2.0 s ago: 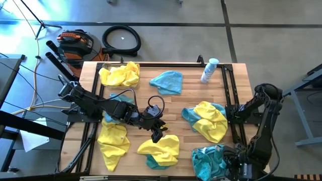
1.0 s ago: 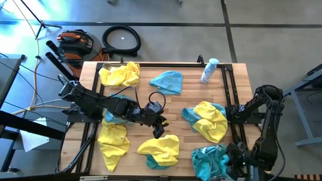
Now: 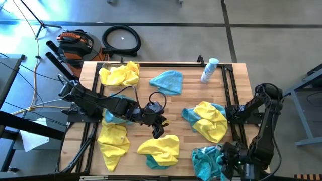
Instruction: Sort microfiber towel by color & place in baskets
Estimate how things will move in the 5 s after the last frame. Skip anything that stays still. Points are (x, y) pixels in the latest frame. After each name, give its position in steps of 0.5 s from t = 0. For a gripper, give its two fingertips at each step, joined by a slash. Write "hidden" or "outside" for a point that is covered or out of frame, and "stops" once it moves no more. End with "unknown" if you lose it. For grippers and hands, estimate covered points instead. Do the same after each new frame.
yellow microfiber towel: (211, 121) (211, 121) (211, 121) (211, 121) (211, 121) (211, 121) (211, 121) (211, 122) (203, 114) (190, 103) (176, 96)
robot's left gripper: (166, 120)/(168, 124) (166, 120)/(167, 124) (166, 120)/(167, 124) (165, 119)/(167, 123) (152, 109)/(153, 114) (137, 103)/(138, 108) (133, 98)/(134, 102) (133, 98)/(134, 103) (138, 96)/(139, 100) (145, 93)/(147, 98) (153, 88)/(155, 96)
robot's right gripper: (219, 164)/(222, 160) (217, 161)/(217, 160) (213, 159)/(214, 158) (212, 162)/(215, 159) (217, 161)/(221, 158) (211, 140)/(216, 139) (207, 117)/(211, 116) (209, 117)/(214, 116) (204, 111)/(204, 111) (195, 87)/(195, 87) (176, 92)/(176, 92)

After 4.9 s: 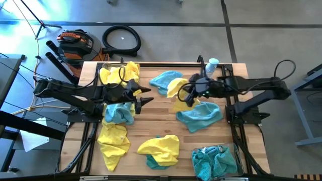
yellow microfiber towel: (181, 94) (161, 101) (149, 94) (141, 84) (132, 75) (122, 73) (120, 74) stops
robot's left gripper: (152, 90)/(154, 98) (153, 86)/(155, 95) (157, 92)/(159, 100) (156, 91)/(156, 92) (124, 66)/(124, 66) (113, 65)/(113, 65) (119, 73)/(120, 73) (121, 79)/(125, 80) (120, 75)/(124, 75) (113, 73)/(118, 74) (111, 77)/(116, 77)
robot's right gripper: (183, 89)/(183, 89) (160, 96)/(160, 96) (157, 93)/(157, 93) (160, 95)/(160, 94) (163, 90)/(165, 86) (165, 85)/(167, 81) (165, 85)/(168, 82) (166, 86)/(169, 83) (167, 85)/(170, 82) (172, 88)/(175, 85) (167, 89)/(170, 86)

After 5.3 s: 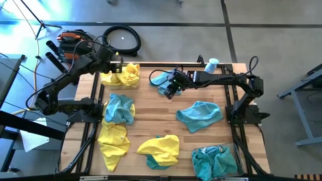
blue microfiber towel: (168, 82) (168, 82) (168, 82) (167, 83) (167, 87) (168, 91) (170, 96) (177, 108) (198, 134) (203, 147) (207, 158)
robot's left gripper: (110, 69)/(115, 69) (115, 76)/(120, 76) (117, 79)/(121, 79) (115, 71)/(119, 70) (120, 76)/(124, 77) (128, 83)/(131, 85) (127, 94)/(130, 98) (126, 95)/(128, 99) (127, 94)/(130, 98) stops
robot's right gripper: (167, 89)/(170, 86) (167, 87)/(170, 84) (167, 87)/(170, 84) (166, 90)/(169, 87) (165, 87)/(171, 82) (167, 93)/(172, 90) (169, 96)/(169, 96) (180, 112)/(180, 112) (209, 143)/(209, 143) (225, 170)/(225, 170) (212, 161)/(212, 161)

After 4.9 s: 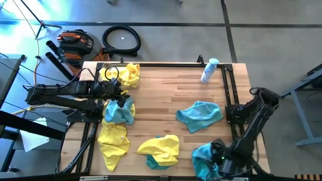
robot's left gripper: (127, 93)/(130, 96) (127, 93)/(130, 96) (127, 93)/(130, 96) (127, 93)/(130, 96) (127, 93)/(130, 96) (127, 94)/(130, 98) (131, 102)/(135, 104) (132, 109)/(137, 110) (124, 125)/(130, 126) (114, 142)/(119, 143) (115, 144)/(119, 145)
robot's right gripper: (215, 160)/(215, 160) (209, 161)/(210, 161) (207, 162)/(212, 160) (210, 159)/(216, 158) (197, 137)/(202, 137) (185, 112)/(190, 111) (189, 107)/(193, 103) (194, 110)/(197, 106) (196, 107)/(199, 103) stops

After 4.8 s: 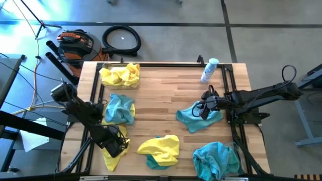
yellow microfiber towel: (114, 145) (121, 148) (136, 124) (131, 79) (125, 71) (121, 72) (121, 73) (120, 74) (121, 73) stops
robot's left gripper: (114, 143)/(119, 144) (121, 146)/(121, 146) (135, 123)/(135, 123) (129, 73)/(129, 73) (113, 55)/(113, 55) (119, 76)/(119, 76) (122, 78)/(123, 78) (123, 79)/(127, 79) (121, 73)/(125, 73) (122, 78)/(126, 78) (128, 92)/(132, 93)
robot's right gripper: (197, 107)/(199, 103) (197, 107)/(199, 103) (195, 103)/(198, 99) (194, 101)/(197, 99) (193, 102)/(196, 100) (193, 100)/(197, 98) (193, 99)/(197, 97) (193, 99)/(197, 97) (194, 99)/(197, 97) (193, 102)/(196, 100) (195, 115)/(198, 112)

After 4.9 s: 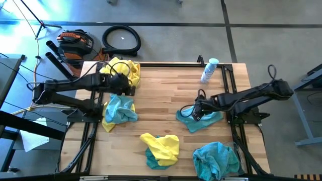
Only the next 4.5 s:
blue microfiber towel: (200, 116) (199, 117) (196, 118) (199, 128) (207, 143) (208, 149) (209, 155) (209, 158) stops
robot's left gripper: (127, 90)/(131, 91) (130, 100)/(134, 101) (135, 108)/(138, 111) (131, 118)/(134, 122) (136, 121)/(138, 124) (138, 122)/(141, 124) stops
robot's right gripper: (195, 113)/(198, 110) (196, 117)/(199, 115) (194, 118)/(194, 118) (203, 124)/(203, 124) (223, 150)/(223, 150) (236, 158)/(236, 158) (226, 160)/(226, 160) (223, 161)/(224, 161) (223, 163)/(228, 159) (220, 164)/(226, 160)

